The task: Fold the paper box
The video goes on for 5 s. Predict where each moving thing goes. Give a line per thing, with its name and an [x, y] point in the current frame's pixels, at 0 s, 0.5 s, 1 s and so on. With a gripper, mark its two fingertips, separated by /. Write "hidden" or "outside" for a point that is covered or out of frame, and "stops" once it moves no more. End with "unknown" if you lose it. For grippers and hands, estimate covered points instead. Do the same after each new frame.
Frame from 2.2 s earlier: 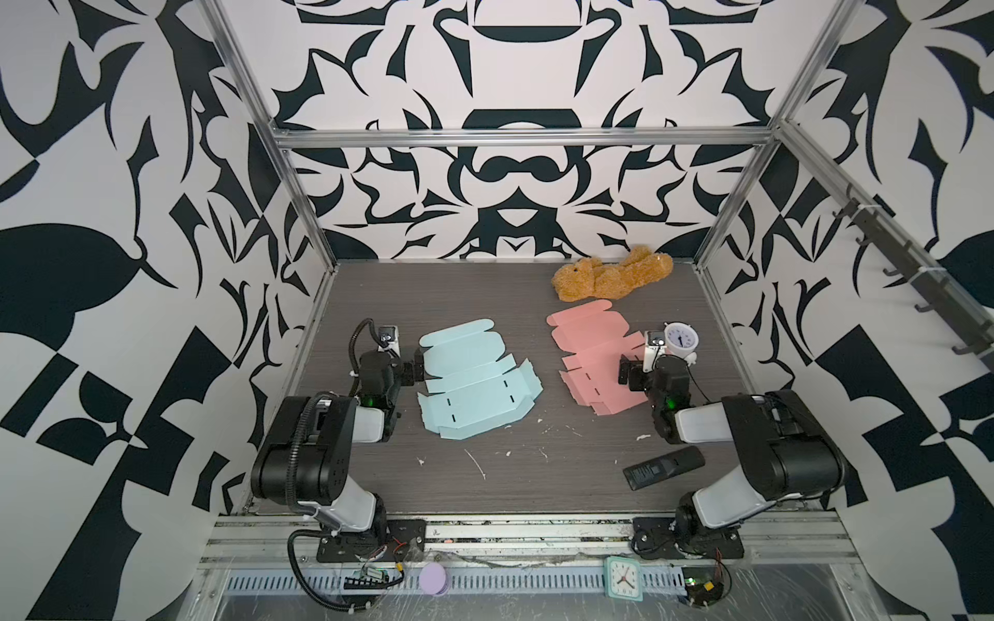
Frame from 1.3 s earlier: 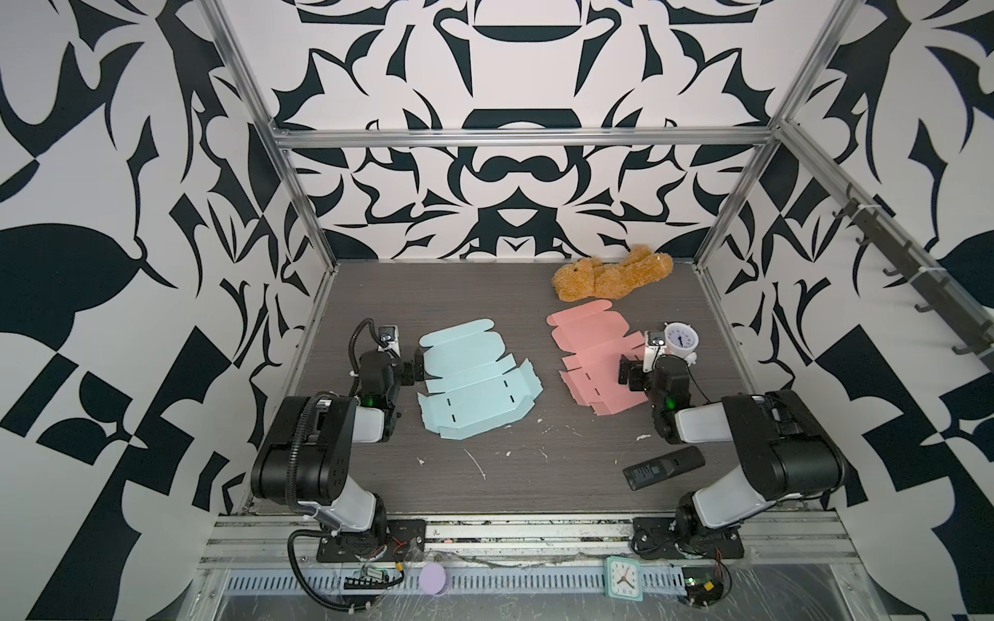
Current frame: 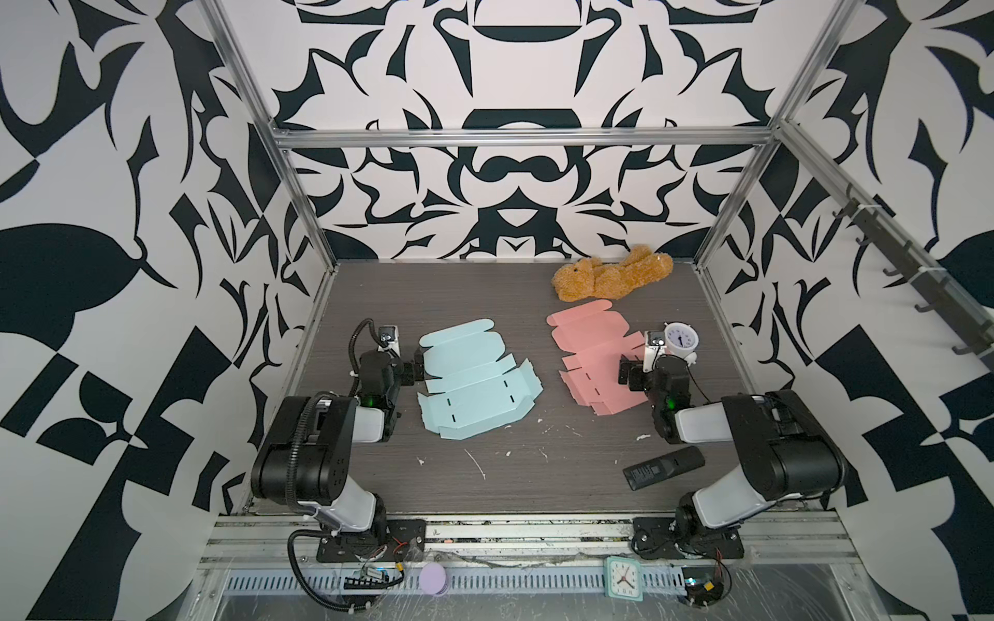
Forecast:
robot's left gripper: [378, 349]/[417, 349] [378, 349]/[416, 348] [376, 344]/[415, 343] [423, 341]/[457, 339] [450, 366]/[479, 356] [455, 370]/[483, 360] [454, 370]/[482, 361] [454, 373]/[482, 364] [451, 380]/[480, 370] [449, 386]/[479, 377] [452, 394]/[477, 387]
robot's right gripper: [624, 357]/[662, 356] [625, 356]/[663, 356] [633, 347]/[674, 349] [588, 332]/[626, 334] [530, 383]/[563, 373] [522, 391]/[547, 379] [522, 388]/[531, 384] [517, 377]/[520, 376] [504, 370]/[509, 365] [512, 350]/[533, 335] [522, 409]/[547, 405]

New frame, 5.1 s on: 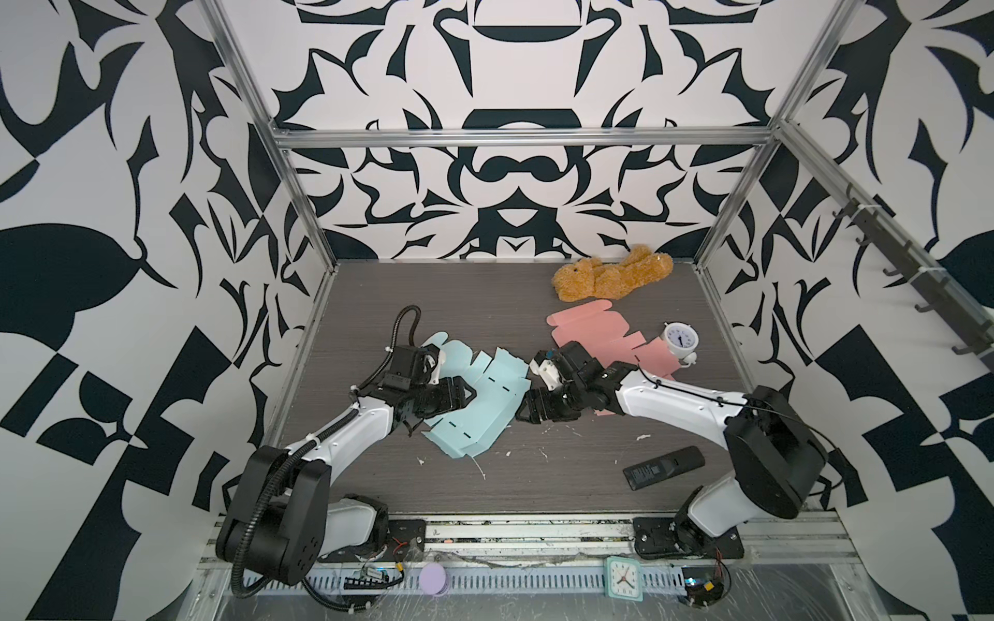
robot's left gripper: [452, 400]/[475, 393] [454, 404]/[471, 399] [455, 407]/[471, 402] [454, 409]/[470, 404] [453, 415]/[468, 410] [453, 415]/[468, 410] [454, 414]/[468, 408] [456, 414]/[469, 409] [459, 416]/[472, 411] [470, 427]/[483, 423] [481, 430]/[494, 426]
robot's right gripper: [518, 415]/[542, 414] [503, 411]/[523, 415] [505, 410]/[513, 412] [510, 397]/[516, 400] [509, 383]/[513, 384] [508, 368]/[512, 369] [512, 359]/[530, 359] [524, 387]/[551, 385] [516, 396]/[542, 397] [513, 396]/[540, 398] [511, 403]/[537, 406]

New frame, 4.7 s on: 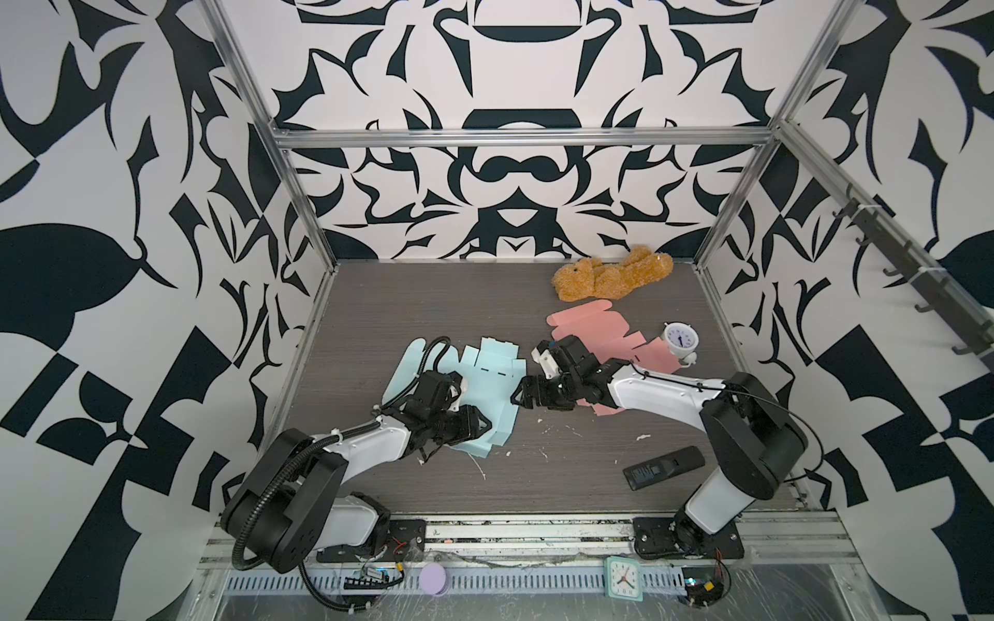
robot's right gripper: [512, 400]/[539, 402] [508, 399]/[530, 402] [505, 395]/[514, 397] [509, 394]/[511, 394] [515, 383]/[518, 383] [516, 384]/[528, 384] [523, 393]/[529, 393] [525, 392]/[528, 392] [520, 387]/[529, 387] [513, 388]/[519, 389] [516, 389]/[516, 389]

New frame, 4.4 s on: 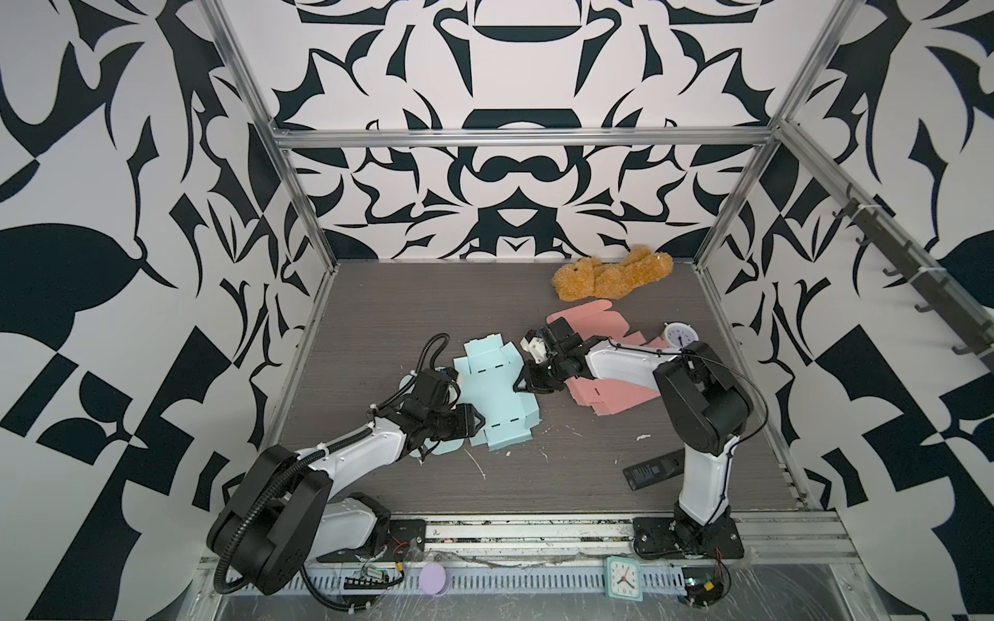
light blue paper box blank: [467, 397] [474, 401] [480, 405] [483, 408] [483, 410] [483, 410] [481, 412] [479, 415] stops
robot's left gripper: [470, 424]/[484, 421] [470, 426]/[484, 423] [464, 411]/[478, 408] [461, 393]/[474, 389] [461, 393]/[474, 390] [463, 393]/[475, 389] [476, 371]/[480, 369] [490, 338]/[491, 337] [486, 334]/[487, 334] [491, 352]/[492, 352] [497, 344]/[497, 344]

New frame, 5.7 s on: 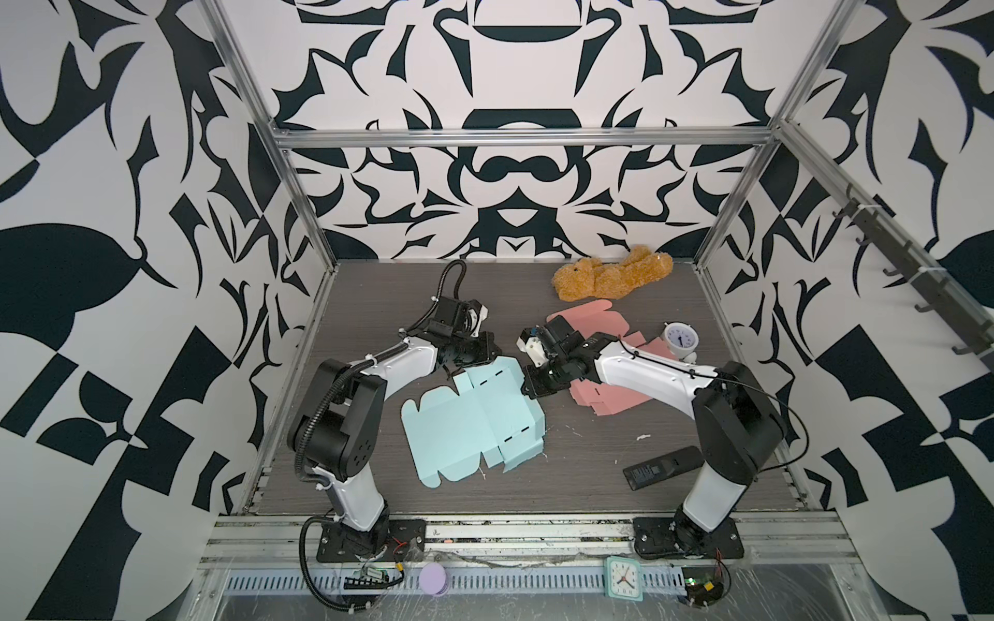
light blue paper box blank: [475, 419] [478, 422] [485, 419] [486, 418] [486, 418] [487, 418] [493, 420] [502, 422] stops
robot's left gripper: [501, 353]/[502, 353] [507, 368]/[508, 368] [484, 376]/[485, 376] [457, 378]/[458, 377] [461, 379]/[462, 379] [468, 383]/[469, 382] [477, 390]/[478, 390] [464, 371]/[465, 371] [441, 356]/[443, 355] [452, 370]/[456, 367] [460, 384]/[464, 381]
robot's right gripper: [523, 391]/[523, 391] [528, 392]/[529, 392] [532, 390]/[532, 389] [533, 388]/[533, 388] [532, 389]/[533, 389] [532, 388]/[532, 387] [533, 388]/[534, 387] [535, 379]/[535, 378] [521, 381]/[521, 380] [504, 371]/[504, 370] [500, 375]/[500, 374]

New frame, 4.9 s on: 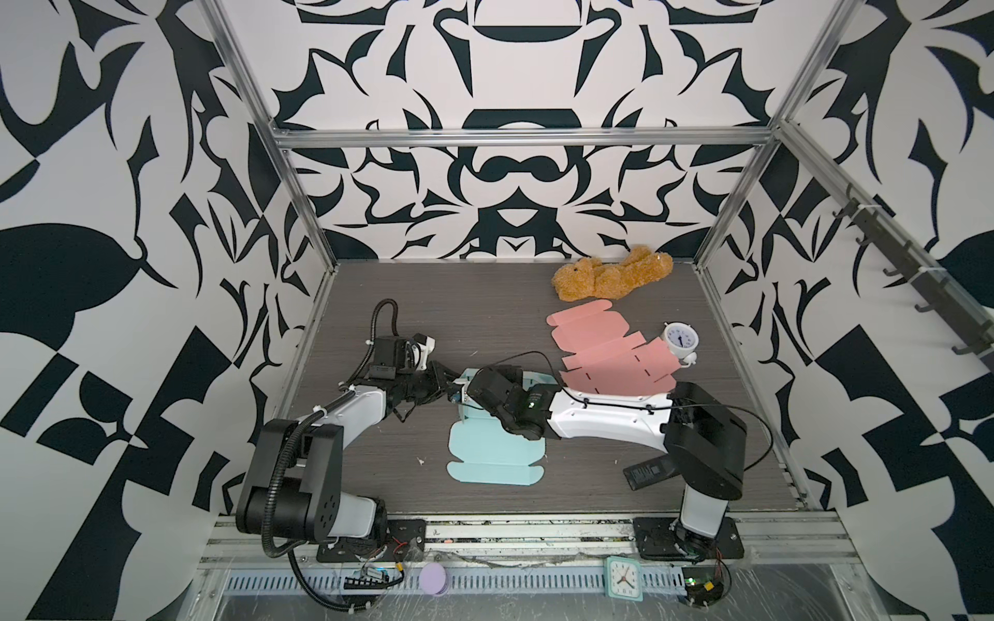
light blue paper box blank: [502, 428] [508, 431] [511, 433] [515, 434] [517, 435] [518, 434] [521, 424] stops
robot's left gripper: [459, 381]/[463, 379] [459, 399]/[465, 395] [454, 415]/[467, 409] [454, 422]/[470, 416] [456, 423]/[475, 420] [463, 410]/[482, 410] [471, 401]/[487, 404] [473, 398]/[488, 401] [475, 395]/[489, 398] [474, 386]/[488, 391] [471, 385]/[485, 389]
robot's right gripper: [498, 373]/[498, 372] [500, 377]/[500, 376] [501, 379]/[501, 378] [501, 384]/[501, 382] [503, 384]/[502, 382] [502, 384]/[502, 382] [501, 387]/[501, 384] [516, 370]/[529, 341] [528, 361]/[547, 335] [534, 373]/[549, 352] [541, 370]/[548, 360]

